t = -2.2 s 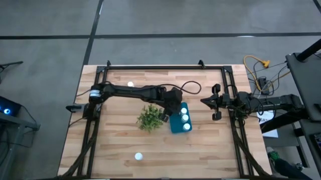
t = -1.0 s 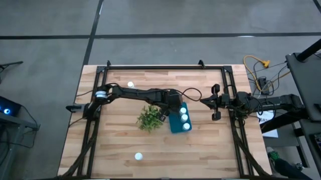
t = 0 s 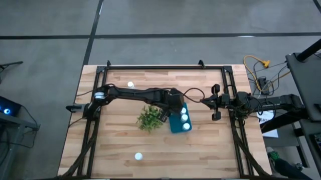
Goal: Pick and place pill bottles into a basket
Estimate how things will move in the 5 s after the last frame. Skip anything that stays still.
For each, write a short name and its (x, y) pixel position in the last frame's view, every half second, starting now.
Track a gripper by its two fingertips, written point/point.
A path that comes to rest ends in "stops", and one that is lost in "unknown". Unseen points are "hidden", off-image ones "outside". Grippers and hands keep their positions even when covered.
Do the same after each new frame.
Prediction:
robot's left gripper: (176, 104)/(173, 110) (164, 98)/(161, 104) (144, 93)/(142, 99) (135, 88)/(133, 94) (135, 83)/(133, 89) (132, 83)/(130, 88) (133, 81)/(132, 87) (132, 77)/(131, 83) (131, 76)/(130, 81) (130, 75)/(129, 83) (132, 79)/(131, 86)

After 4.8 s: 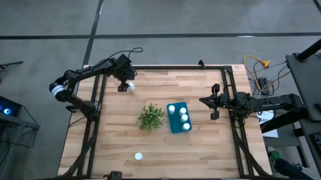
white pill bottle: (131, 86) (131, 86) (131, 86) (132, 84) (134, 83) (143, 89) (157, 101) (167, 110) (170, 112) (172, 115) (174, 117)
robot's left gripper: (131, 77)/(130, 84) (132, 81)/(131, 88) (133, 79)/(132, 86) (133, 81)/(133, 85) (134, 78)/(134, 82) (144, 84)/(142, 89) (159, 97)/(156, 101) (169, 108)/(165, 112) (173, 109)/(170, 113) (176, 111)/(172, 115) (175, 113)/(171, 117)

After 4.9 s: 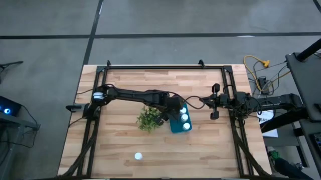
white pill bottle: (174, 117) (175, 117) hidden hidden (177, 122) (175, 123) stops
robot's left gripper: (175, 113)/(172, 116) (176, 113)/(172, 117) (175, 114)/(172, 118) (176, 114)/(173, 118) (177, 113)/(172, 118) (179, 114)/(174, 120) (180, 109)/(176, 115) (175, 94)/(172, 102) (157, 81)/(158, 90) (153, 83)/(155, 92) (151, 81)/(153, 90)
robot's right gripper: (199, 99)/(199, 99) (199, 99)/(199, 99) (199, 99)/(199, 99) (199, 99)/(199, 99) (199, 99)/(199, 99) (199, 99)/(199, 99) (199, 99)/(199, 99) (198, 99)/(198, 99) (192, 107)/(192, 107) (183, 115)/(183, 115) (180, 121)/(175, 118)

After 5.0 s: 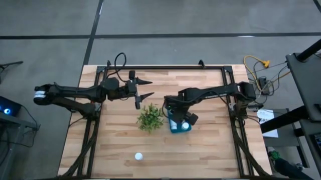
robot's right gripper: (180, 121)/(175, 118) (180, 123)/(172, 118) (177, 123)/(170, 119) (176, 125)/(169, 121) (178, 125)/(171, 121) (178, 125)/(171, 122) (177, 125)/(172, 122) (176, 124)/(172, 122) (176, 123)/(172, 121) (176, 118)/(173, 115) (177, 110)/(174, 107)

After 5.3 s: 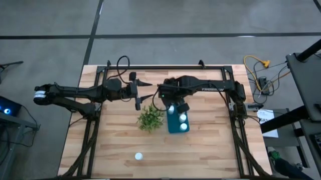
white pill bottle: hidden hidden (162, 78) (161, 81) (157, 82) stops
robot's left gripper: (151, 83)/(153, 92) (153, 82)/(156, 90) (152, 77)/(156, 85) (152, 77)/(156, 84) (153, 77)/(156, 85) (153, 77)/(156, 84) (154, 78)/(156, 83) (154, 79)/(157, 86) stops
robot's right gripper: (175, 101)/(173, 97) (169, 82)/(169, 78) (165, 80)/(165, 76) (164, 83)/(164, 78) (159, 85)/(159, 80) (159, 85)/(158, 81) (159, 85)/(159, 81) (158, 85)/(158, 81) (158, 85)/(157, 81) (158, 85)/(158, 81) (160, 86)/(160, 80)

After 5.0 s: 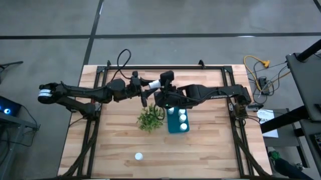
white pill bottle: (156, 84) (159, 88) (163, 95) (167, 99) (170, 104) (172, 109) (173, 114) (173, 116) stops
robot's left gripper: (155, 81)/(157, 86) (157, 84)/(159, 90) (164, 91)/(164, 97) (168, 94)/(168, 100) (170, 100)/(170, 106) (174, 104)/(173, 110) (174, 111)/(173, 116) (174, 113)/(173, 118) stops
robot's right gripper: (160, 86)/(160, 80) (176, 87)/(177, 79) (189, 86)/(191, 78) (191, 89)/(194, 81) (191, 97)/(193, 89) (194, 102)/(195, 94) stops

